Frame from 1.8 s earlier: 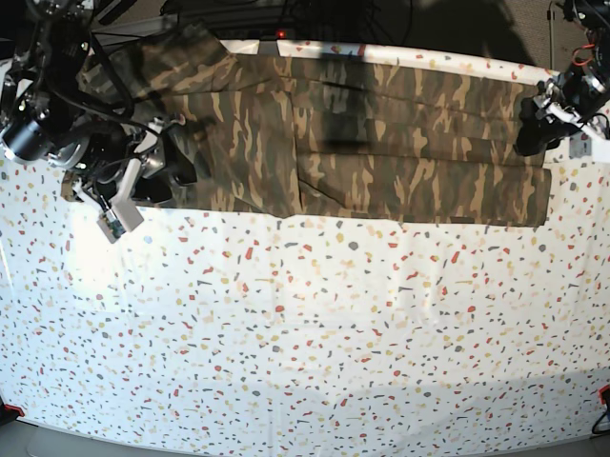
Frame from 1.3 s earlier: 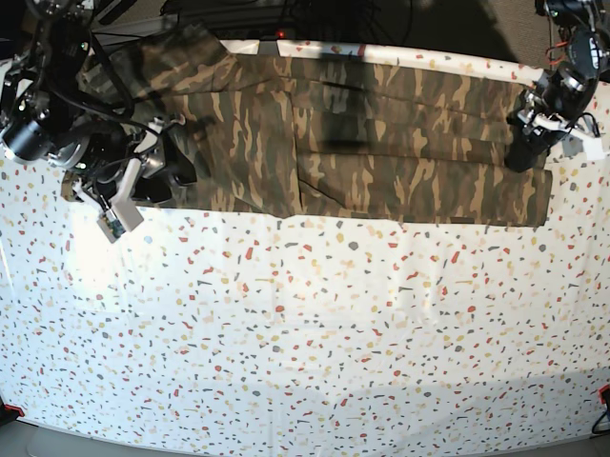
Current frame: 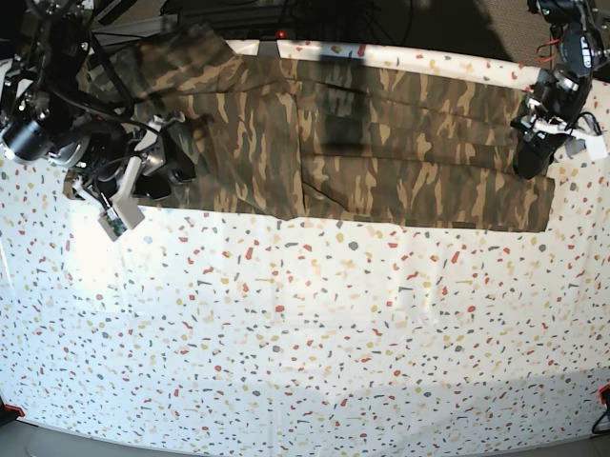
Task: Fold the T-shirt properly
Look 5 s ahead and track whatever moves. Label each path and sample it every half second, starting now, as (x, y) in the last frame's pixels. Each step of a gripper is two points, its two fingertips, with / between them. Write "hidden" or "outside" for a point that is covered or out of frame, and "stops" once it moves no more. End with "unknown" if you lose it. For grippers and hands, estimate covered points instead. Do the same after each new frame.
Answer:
camouflage T-shirt: (299, 136) (299, 136) (311, 137) (341, 138) (323, 136) (291, 133) (276, 132) (272, 131) stops
robot's left gripper: (526, 172)/(517, 176) (517, 180)/(516, 180) (544, 179)/(542, 180) (572, 192)/(571, 192) (469, 184)/(467, 184) (323, 161)/(322, 161) (265, 145)/(264, 143) (213, 159)/(195, 136) (283, 161)/(262, 138) (332, 201)/(307, 181) (336, 184)/(314, 166)

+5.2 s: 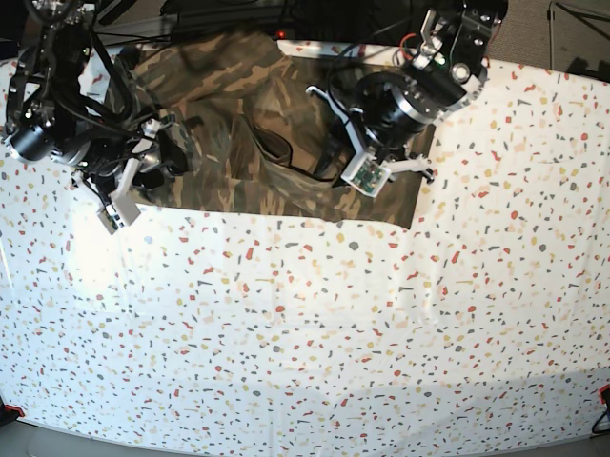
camouflage T-shirt: (272, 130) (272, 130) (272, 130) (272, 130) (272, 130) (272, 130) (272, 130) (272, 130) (274, 132) (282, 134) (291, 138)
robot's left gripper: (334, 182)/(319, 172) (271, 186)/(270, 185) (260, 205)/(241, 193) (249, 229)/(230, 213) (398, 216)/(380, 208) (451, 173)/(433, 167) (450, 166)/(432, 160) (450, 166)/(432, 160) (449, 166)/(432, 159) (457, 145)/(439, 138) (388, 135)/(369, 126)
robot's right gripper: (187, 179)/(167, 194) (187, 179)/(167, 194) (187, 179)/(168, 194) (187, 179)/(168, 194) (149, 155)/(130, 170) (94, 132)/(78, 139) (95, 127)/(76, 130) (135, 119)/(118, 123) (169, 128)/(162, 130) (115, 175)/(114, 175) (191, 200)/(190, 201)

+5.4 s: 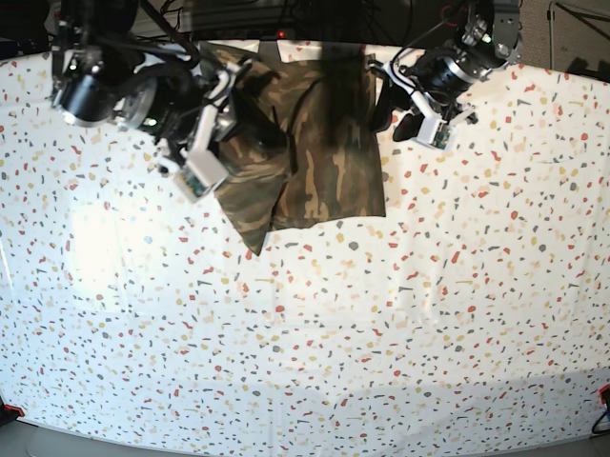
camouflage T-shirt: (298, 141) (304, 137) (308, 136) (314, 134) (311, 134) (308, 134) (329, 160) (359, 181) (382, 181) (386, 177) (386, 177)
robot's left gripper: (387, 135)/(369, 126) (388, 135)/(369, 126) (388, 135)/(369, 126) (462, 154)/(443, 150) (381, 110)/(380, 110) (331, 65)/(331, 65) (391, 165)/(391, 165) (417, 224)/(417, 224) (419, 247)/(419, 247) (466, 236)/(466, 236) (514, 94)/(514, 94)
robot's right gripper: (285, 152)/(284, 154) (352, 112)/(351, 114) (423, 119)/(404, 153) (378, 175)/(355, 206) (286, 229)/(285, 230) (269, 229)/(269, 230) (257, 195)/(256, 196) (298, 145)/(297, 146) (347, 121)/(346, 122) (283, 153)/(282, 154) (223, 63)/(222, 64)

